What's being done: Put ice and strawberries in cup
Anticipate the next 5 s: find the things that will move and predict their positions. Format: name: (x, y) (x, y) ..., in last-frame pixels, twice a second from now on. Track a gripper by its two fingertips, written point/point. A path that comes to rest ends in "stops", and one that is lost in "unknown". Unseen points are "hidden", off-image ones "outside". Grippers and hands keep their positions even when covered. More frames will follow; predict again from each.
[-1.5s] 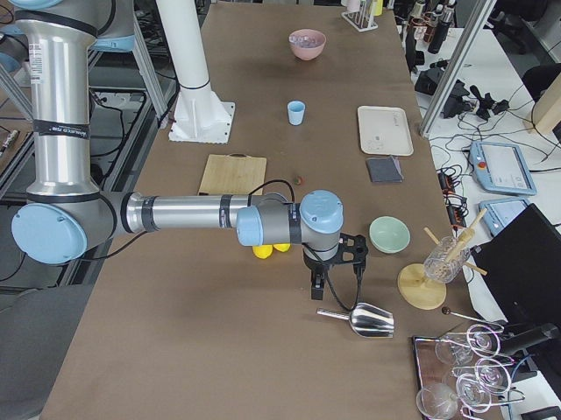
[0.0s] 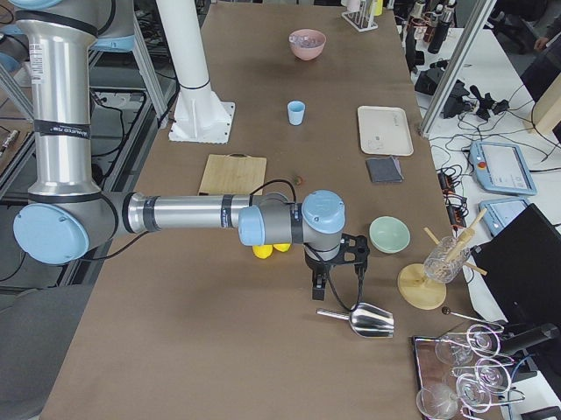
robot's left gripper: outside/(323, 1) outside/(323, 1) outside/(323, 1) outside/(322, 1) outside/(323, 1) outside/(321, 5) (313, 13)/(312, 22) (304, 27)/(303, 36) (297, 31)/(296, 39) (297, 34)/(297, 39) (297, 37)/(296, 42)

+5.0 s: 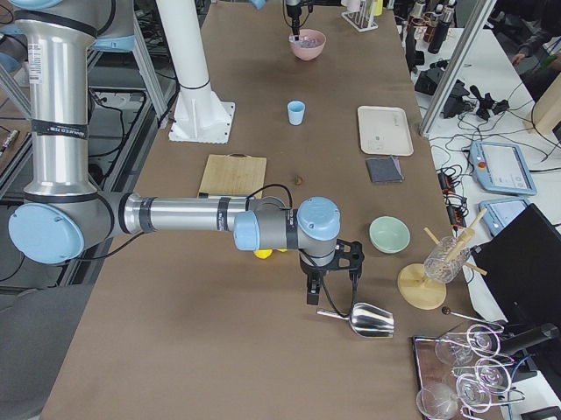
clear ice cube: (295, 40) (295, 40) (295, 40) (294, 41) (294, 41) (297, 40) (303, 39) (308, 38) (309, 53) (306, 76) (304, 87)
robot's left gripper: (297, 37)/(296, 42) (296, 38)/(295, 43) (295, 38)/(294, 43) (294, 37)/(293, 43) (293, 39)/(292, 44) (293, 41)/(292, 44) (295, 39)/(294, 42) (304, 37)/(304, 39) (323, 45)/(323, 47) (310, 76)/(311, 78) (298, 90)/(299, 92)

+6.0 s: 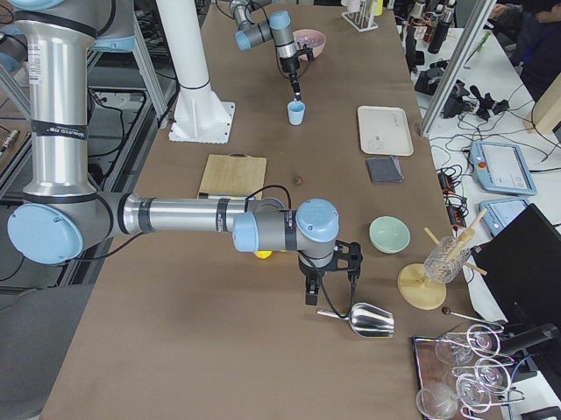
robot's left gripper: (298, 99)/(298, 101) (297, 93)/(298, 99) (309, 73)/(308, 83) (313, 49)/(311, 59) (310, 28)/(308, 37) (310, 33)/(306, 40) (305, 32)/(304, 40) (303, 34)/(304, 42) (300, 39)/(301, 47) stops
robot's right gripper: (315, 267)/(312, 298) (315, 266)/(313, 297) (317, 262)/(315, 293) (319, 258)/(317, 289) (322, 254)/(321, 285) (325, 252)/(324, 282) (327, 251)/(328, 281) (331, 249)/(332, 279) (333, 247)/(334, 277) stops

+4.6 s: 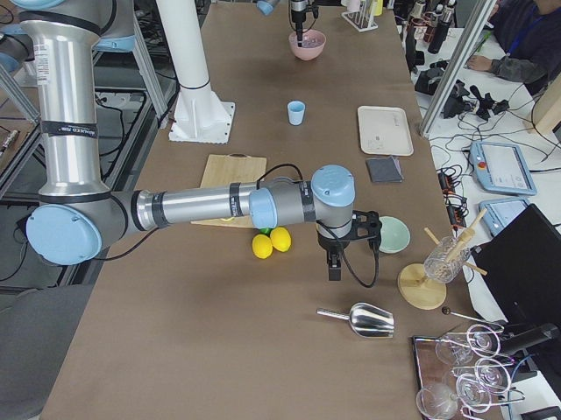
clear ice cube: (299, 44) (299, 44) (299, 44) (299, 44) (299, 44) (299, 44) (299, 44) (299, 44) (300, 44) (308, 39) (319, 35)
robot's left gripper: (298, 40)/(299, 48) (297, 41)/(298, 49) (297, 42)/(297, 49) (296, 44)/(297, 50) (296, 44)/(297, 50) (296, 45)/(296, 51) (296, 47)/(296, 50) (296, 48)/(296, 50) (299, 44)/(298, 47) (304, 39)/(304, 41) (319, 34)/(319, 36)

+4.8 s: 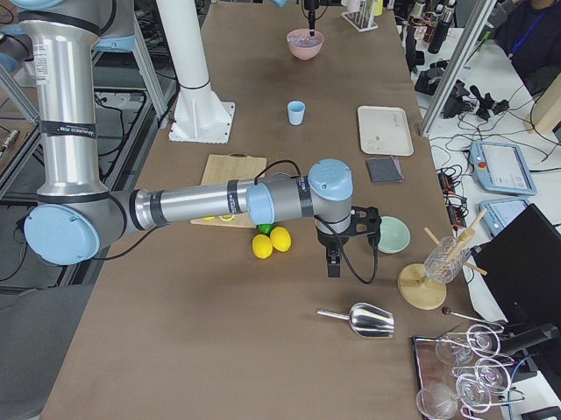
clear ice cube: (312, 36) (325, 34) (319, 57) (311, 82) (304, 98) (301, 102) hidden hidden hidden hidden hidden
robot's left gripper: (311, 36)/(311, 38) (324, 35)/(325, 37) (311, 66)/(312, 68) (307, 88)/(307, 90) (304, 100)/(304, 102) (299, 104)/(300, 106) (298, 100)/(299, 105) (310, 77)/(310, 85) (325, 49)/(323, 60) (320, 37)/(317, 46) (314, 25)/(310, 34)
robot's right gripper: (334, 243)/(335, 273) (332, 244)/(333, 274) (331, 246)/(331, 276) (330, 247)/(330, 277) (329, 248)/(329, 279) (328, 249)/(327, 279) (328, 249)/(328, 279) (328, 248)/(327, 278) (330, 241)/(330, 271) (335, 217)/(336, 244) (333, 202)/(336, 229)

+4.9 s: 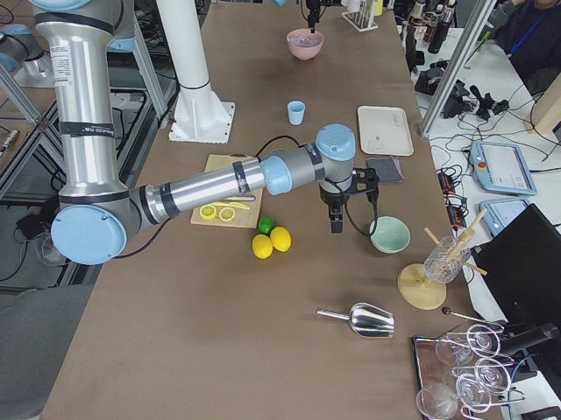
robot's left gripper: (316, 25)/(312, 35) (312, 26)/(307, 35) (309, 33)/(304, 40) (305, 36)/(300, 43) (302, 35)/(296, 42) (301, 37)/(296, 43) (301, 38)/(296, 44) (300, 40)/(295, 45) (299, 41)/(295, 46) stops

